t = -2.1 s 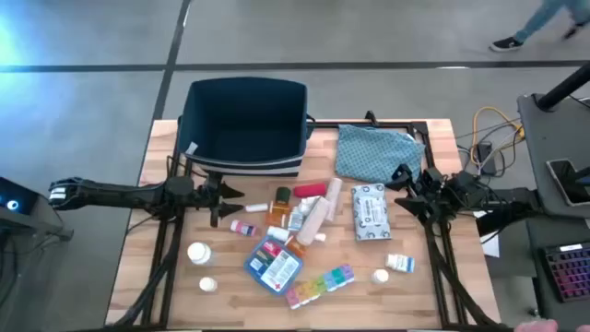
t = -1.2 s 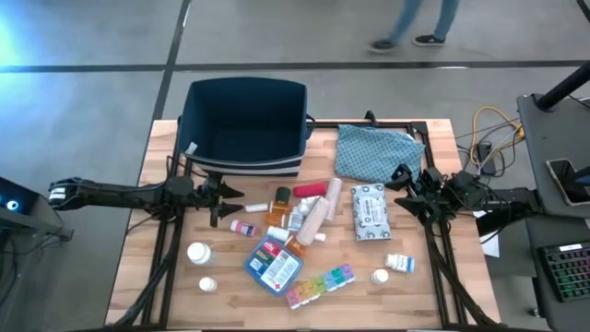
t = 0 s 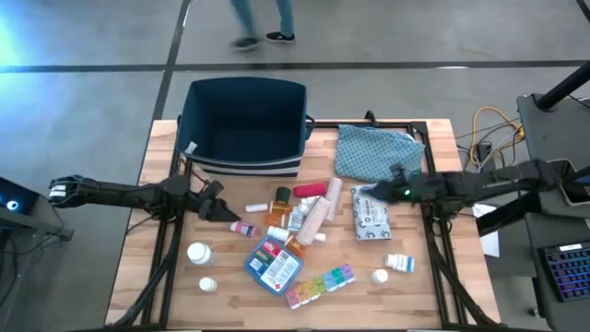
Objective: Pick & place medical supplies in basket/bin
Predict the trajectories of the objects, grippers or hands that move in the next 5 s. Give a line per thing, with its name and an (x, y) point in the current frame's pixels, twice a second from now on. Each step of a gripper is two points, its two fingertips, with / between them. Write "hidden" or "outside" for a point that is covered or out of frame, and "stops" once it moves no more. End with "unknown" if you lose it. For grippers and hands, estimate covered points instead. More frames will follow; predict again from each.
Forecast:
small white pill bottle: (380, 277) (380, 277) (380, 277) (380, 276) (377, 275) (322, 213) (276, 159) (267, 153) (264, 159) stops
robot's left gripper: (241, 222)/(238, 223) (238, 228)/(236, 232) (238, 228)/(236, 232) (238, 228)/(236, 232) (238, 228)/(236, 231) (239, 226)/(237, 229) (238, 216)/(233, 221) (209, 208)/(210, 217) (193, 245)/(192, 258) (191, 237)/(192, 255) (197, 238)/(196, 260)
robot's right gripper: (358, 196)/(362, 197) (371, 273)/(382, 264) (378, 284)/(388, 273) (378, 285)/(387, 274) (378, 280)/(383, 273) (306, 225)/(311, 219) (265, 139)/(271, 131) (272, 138)/(278, 122) (282, 152)/(284, 132) stops

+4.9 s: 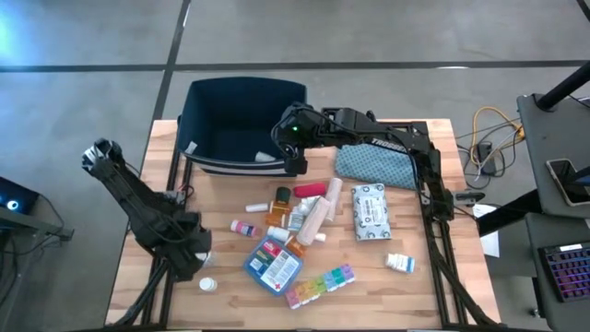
large white bottle with maroon label: (201, 255) (206, 255) (206, 252) (206, 248) (213, 191) (194, 123) (228, 122) (236, 116) (228, 136) (223, 148) (230, 149)
robot's left gripper: (196, 240)/(194, 263) (205, 244)/(204, 266) (201, 244)/(201, 263) (198, 242)/(198, 260) (205, 167)/(214, 181) (188, 125)/(204, 134) (217, 119)/(230, 131) (224, 112)/(237, 125) (216, 110)/(230, 124) (200, 131)/(210, 147) (199, 171)/(203, 186)
robot's right gripper: (282, 153)/(285, 130) (281, 153)/(285, 130) (281, 153)/(285, 130) (280, 151)/(283, 129) (283, 144)/(285, 121) (284, 142)/(287, 119) (294, 148)/(300, 127) (299, 152)/(305, 132) (298, 152)/(303, 131) (299, 151)/(304, 129) (318, 155)/(325, 135)

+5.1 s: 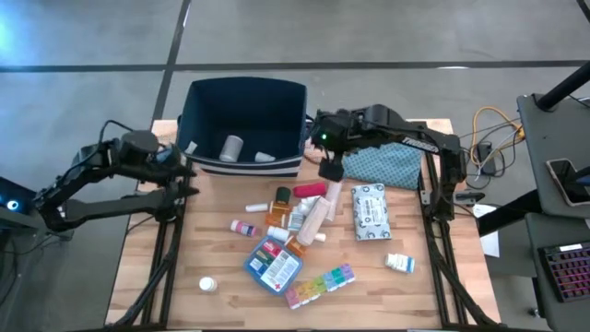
large white bottle with maroon label: (231, 149) (244, 151) stops
small pale pink bandage roll: (332, 199) (332, 199) (332, 199) (332, 199) (332, 200) (332, 201) (332, 202) (332, 202) (335, 206) (331, 202) (311, 174)
robot's left gripper: (197, 178)/(200, 193) (194, 184)/(197, 198) (190, 188)/(191, 205) (190, 185)/(193, 201) stops
robot's right gripper: (323, 162)/(329, 141) (328, 185)/(333, 166) (338, 209)/(334, 190) (340, 206)/(329, 192) (334, 210)/(323, 196) (334, 212)/(325, 197) (335, 213)/(327, 197) (336, 215)/(328, 199) (340, 216)/(334, 200) (338, 210)/(333, 200) (322, 194)/(319, 183)

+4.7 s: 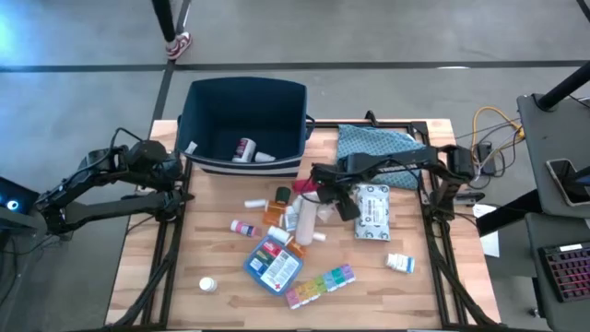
small white pill bottle: (265, 159) (265, 159) (265, 159) (265, 159) (265, 159) (266, 158) (266, 154) (264, 145) (262, 137) stops
large white bottle with maroon label: (244, 151) (244, 151) (244, 151) (244, 151) (244, 151) (244, 151) (241, 151) stops
small pale pink bandage roll: (329, 200) (299, 156) (268, 113) (263, 115) (258, 117) (257, 131) (261, 150) stops
large pale pink bandage roll: (307, 220) (312, 220) (316, 219) (318, 220) stops
robot's left gripper: (189, 182)/(195, 197) (190, 182)/(195, 197) (190, 182)/(195, 197) (189, 182)/(195, 197) (189, 182)/(196, 197) (190, 179)/(196, 193) (184, 173)/(190, 185) (185, 172)/(189, 186) (185, 171)/(188, 188) (174, 181)/(175, 199) (172, 180)/(174, 198)
robot's right gripper: (337, 207)/(333, 197) (306, 175)/(305, 162) (269, 123)/(273, 109) (255, 123)/(259, 111) (255, 125)/(259, 114) (255, 131)/(261, 116) (256, 130)/(264, 110) (295, 156)/(301, 135) (315, 199)/(319, 179) (310, 213)/(312, 194) (306, 205)/(310, 188)

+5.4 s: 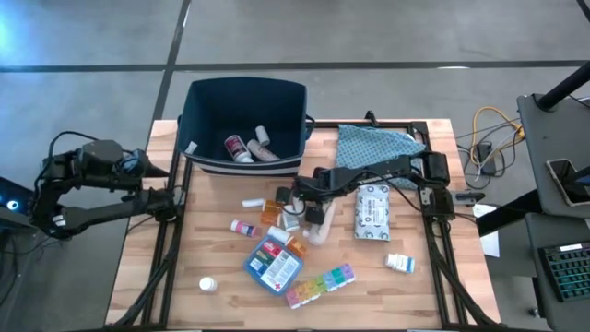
small white medicine bottle: hidden hidden (298, 173) (273, 120) (259, 117) (249, 130) (243, 137) stops
robot's left gripper: (171, 177)/(175, 195) (171, 176)/(175, 193) (173, 174)/(178, 189) (173, 177)/(177, 192) (167, 185)/(169, 199) (195, 192)/(192, 206) (212, 176)/(206, 188) (236, 218)/(229, 233) (210, 273)/(203, 292) (208, 278)/(204, 297) (210, 273)/(207, 292)
robot's right gripper: (310, 208)/(313, 191) (315, 205)/(317, 195) (297, 189)/(300, 181) (262, 118)/(269, 111) (261, 120)/(271, 110) (269, 142)/(280, 130) (275, 182)/(283, 166) (290, 203)/(298, 185) (291, 206)/(299, 188) stops

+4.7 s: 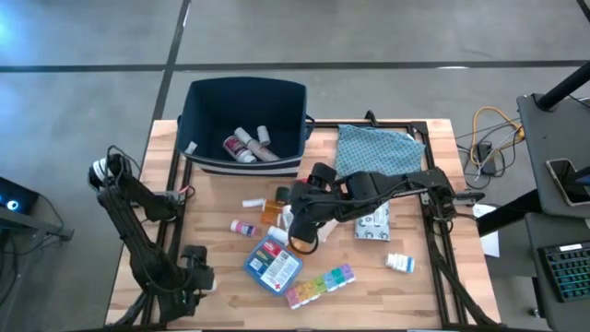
white capped bottle: (208, 285) (208, 283) (211, 275) (213, 272) (215, 217) (215, 190) (215, 174) (216, 158) (218, 154) stops
robot's left gripper: (210, 276)/(206, 295) (211, 272)/(208, 291) (212, 269)/(211, 281) (215, 267)/(215, 279) (222, 221)/(224, 231) (221, 125)/(228, 133) (221, 115)/(229, 127) (185, 146)/(189, 160) (179, 173)/(179, 186) (185, 181)/(186, 194) (185, 178)/(188, 190)
robot's right gripper: (292, 210)/(299, 191) (292, 210)/(299, 191) (292, 208)/(299, 189) (293, 208)/(299, 190) (299, 211)/(306, 192) (302, 187)/(313, 170) (297, 197)/(308, 181) (262, 227)/(266, 209) (243, 218)/(246, 203) (250, 206)/(252, 192) (253, 208)/(255, 196)

